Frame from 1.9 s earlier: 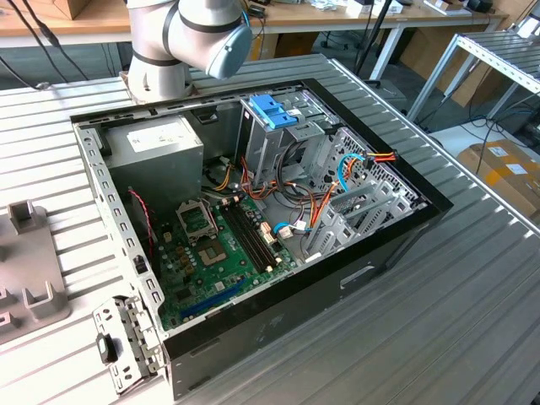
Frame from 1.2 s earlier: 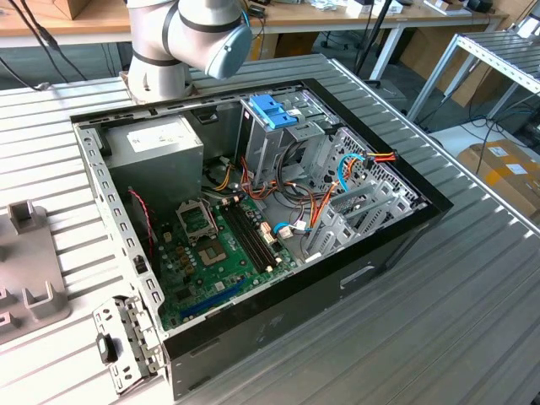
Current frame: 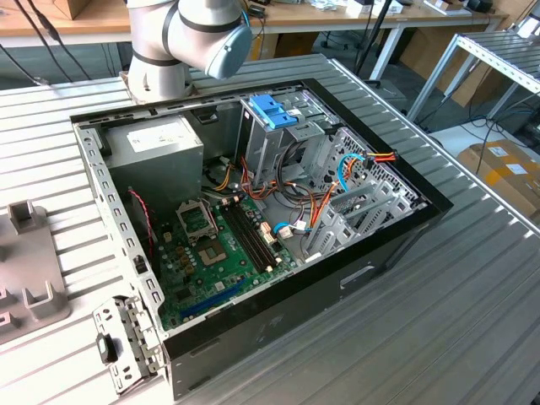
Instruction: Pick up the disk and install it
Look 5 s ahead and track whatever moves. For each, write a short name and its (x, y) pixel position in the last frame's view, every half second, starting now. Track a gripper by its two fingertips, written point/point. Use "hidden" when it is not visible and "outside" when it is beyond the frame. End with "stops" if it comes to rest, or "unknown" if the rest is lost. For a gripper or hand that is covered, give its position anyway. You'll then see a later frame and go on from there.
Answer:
hard drive in blue caddy: hidden hidden hidden hidden hidden hidden hidden hidden hidden (2, 145) (3, 130)

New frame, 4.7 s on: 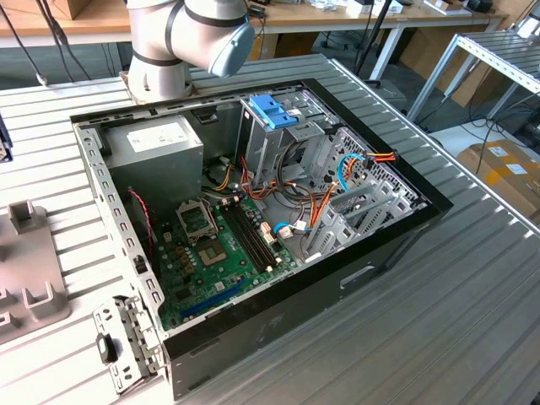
hard drive in blue caddy: (3, 138) (4, 125) (5, 113) (7, 101) (9, 90) (13, 87) (17, 83) (23, 80) (31, 79) (38, 79) (46, 79)

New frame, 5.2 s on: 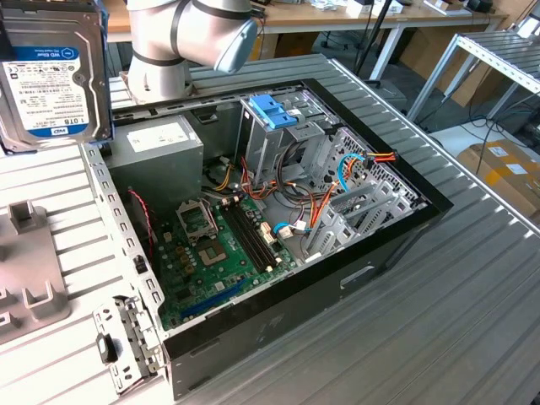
hard drive in blue caddy: (50, 79) (57, 80) (63, 80) (68, 81) (73, 81) (78, 82) (83, 82) (87, 82) (92, 83) (97, 83) (102, 83)
gripper: outside (6, 48)/(10, 65) (14, 48)/(19, 65) (20, 49)/(24, 65) (25, 49)/(29, 66) (32, 49)/(37, 66) (37, 49)/(42, 66) (43, 50)/(48, 66) (49, 50)/(54, 67) (57, 51)/(63, 67) (62, 52)/(68, 68)

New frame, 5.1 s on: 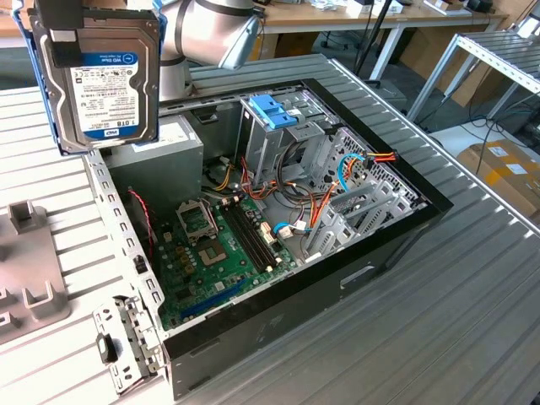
hard drive in blue caddy: (103, 84) (107, 85) (112, 85) (116, 86) (122, 87) (127, 88) (132, 89) (136, 90) (140, 91) (145, 92) (150, 93)
gripper: (62, 52)/(68, 68) (68, 53)/(74, 69) (73, 54)/(79, 70) (77, 55)/(84, 71) (84, 56)/(90, 73) (89, 57)/(96, 74) (95, 59)/(102, 75) (99, 60)/(106, 77) (103, 61)/(111, 78) (109, 62)/(117, 79) (114, 64)/(122, 80)

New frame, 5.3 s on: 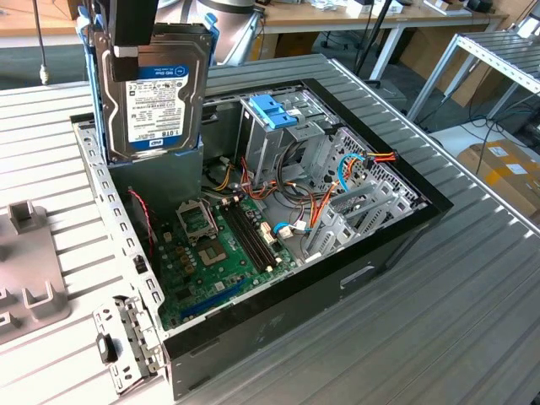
hard drive in blue caddy: (153, 94) (158, 94) (163, 95) (167, 96) (170, 97) (174, 98) (179, 99) (184, 99) (189, 100) (194, 101) (198, 101)
gripper: (118, 64)/(126, 81) (122, 65)/(131, 82) (127, 66)/(135, 83) (132, 67)/(141, 84) (137, 68)/(146, 85) (141, 69)/(150, 86) (145, 70)/(154, 87) (151, 71)/(160, 88) (155, 71)/(165, 88) (159, 72)/(169, 89) (165, 73)/(175, 90)

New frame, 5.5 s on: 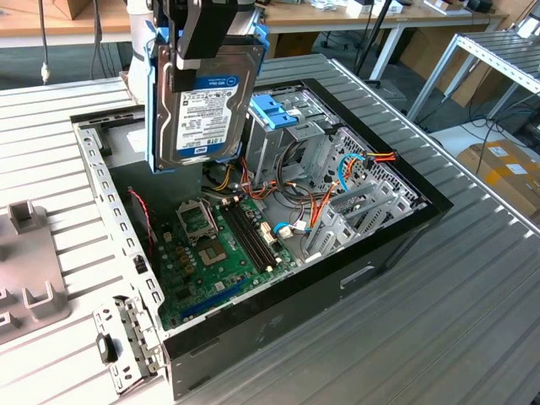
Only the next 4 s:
hard drive in blue caddy: (203, 102) (209, 103) (214, 104) (219, 104) (225, 105) (229, 107) (232, 108) (235, 110) (238, 111)
gripper: (172, 74)/(183, 91) (178, 75)/(189, 92) (184, 75)/(194, 92) (190, 76)/(201, 93) (197, 77)/(208, 94) (202, 79)/(214, 96) (204, 81)/(216, 98) (206, 83)/(218, 100) (209, 85)/(221, 102)

